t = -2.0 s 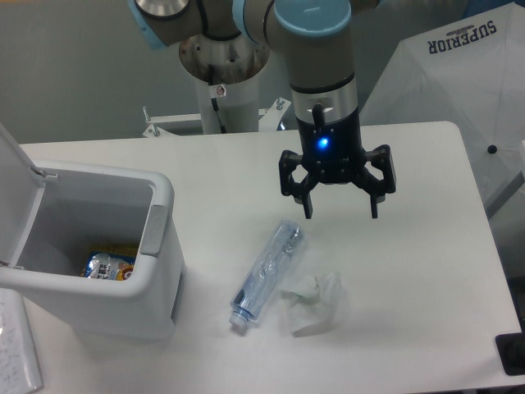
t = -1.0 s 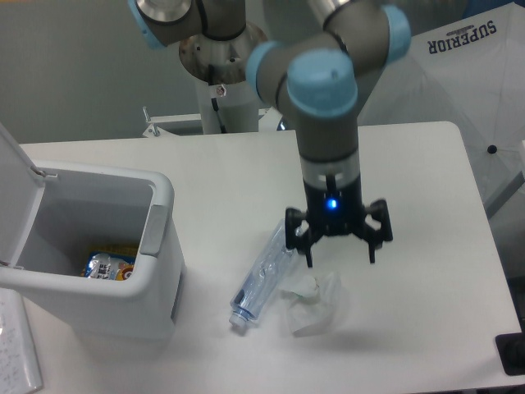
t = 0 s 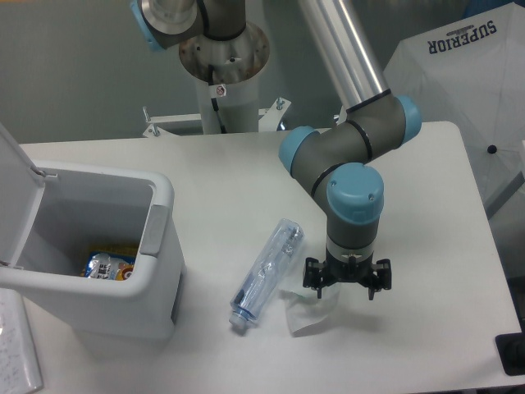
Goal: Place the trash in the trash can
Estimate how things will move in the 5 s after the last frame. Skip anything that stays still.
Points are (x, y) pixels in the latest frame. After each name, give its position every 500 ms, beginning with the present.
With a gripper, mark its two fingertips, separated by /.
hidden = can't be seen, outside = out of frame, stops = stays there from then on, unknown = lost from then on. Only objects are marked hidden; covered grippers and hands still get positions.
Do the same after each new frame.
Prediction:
crumpled clear plastic wrapper: (313, 304) (313, 304) (313, 304) (315, 304) (319, 306) (323, 307) (273, 314) (188, 280) (107, 236) (106, 230) (120, 238)
gripper: (371, 295)/(323, 294) (350, 294)/(304, 291) (346, 295)/(301, 292) (341, 296)/(305, 294) (322, 296)/(322, 296) (325, 315)/(325, 315) (300, 336)/(300, 336) (184, 277)/(184, 277) (97, 225)/(97, 225) (81, 224)/(37, 191) (173, 245)/(108, 219)

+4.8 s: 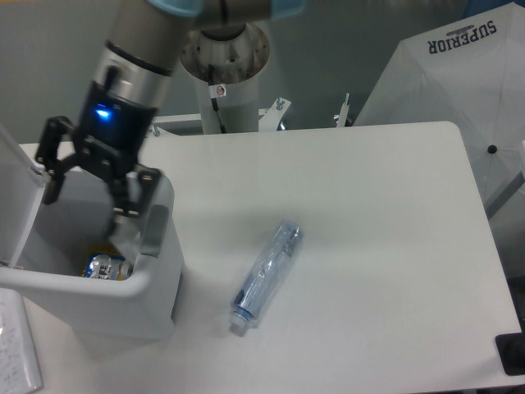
crumpled clear plastic wrapper: (125, 236) (114, 240) stops
gripper: (101, 230)/(42, 195) (277, 265)/(213, 250) (353, 298)/(296, 294) (340, 304)/(289, 298) (307, 286)/(262, 273) (302, 290)/(256, 279) (283, 304)/(240, 290) (273, 306)/(232, 290) (272, 306)/(231, 291) (272, 308)/(232, 294) (272, 310)/(235, 296)

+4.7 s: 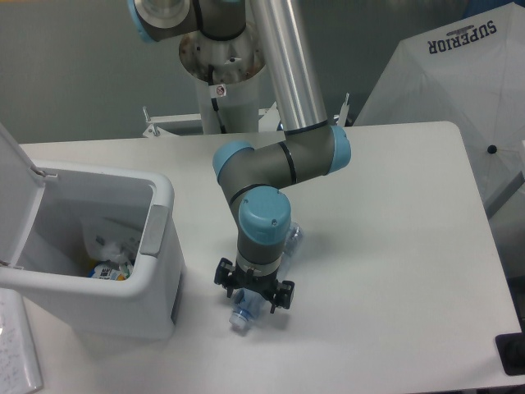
clear plastic bottle: (267, 274) (267, 274) (268, 275) (268, 277) (269, 278) (275, 282) (299, 288) (326, 284) (294, 245) (180, 200) (76, 197)
gripper: (272, 309)/(233, 294) (271, 310)/(235, 297) (270, 310)/(237, 298) (270, 310)/(238, 299) (270, 311)/(241, 301) (271, 313)/(243, 303) (297, 322)/(266, 313) (367, 325)/(322, 326) (350, 259)/(294, 266) (204, 218)/(141, 214) (84, 211)/(20, 201)

